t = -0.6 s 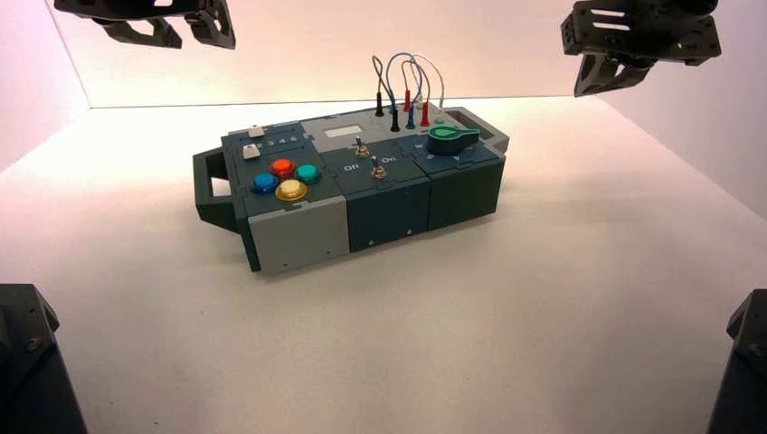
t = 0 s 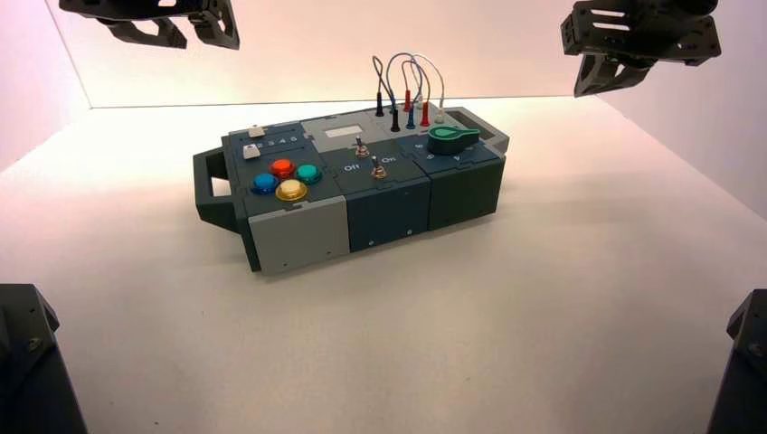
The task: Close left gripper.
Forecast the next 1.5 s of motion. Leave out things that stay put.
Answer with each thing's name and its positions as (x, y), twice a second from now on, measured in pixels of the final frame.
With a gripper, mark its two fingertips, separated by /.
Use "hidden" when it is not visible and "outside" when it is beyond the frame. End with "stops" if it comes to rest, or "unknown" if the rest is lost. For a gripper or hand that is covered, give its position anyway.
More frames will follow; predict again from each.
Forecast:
left gripper: (237, 48)/(185, 47) (216, 51)/(202, 51) (209, 44)/(202, 44) (207, 42)/(200, 42)

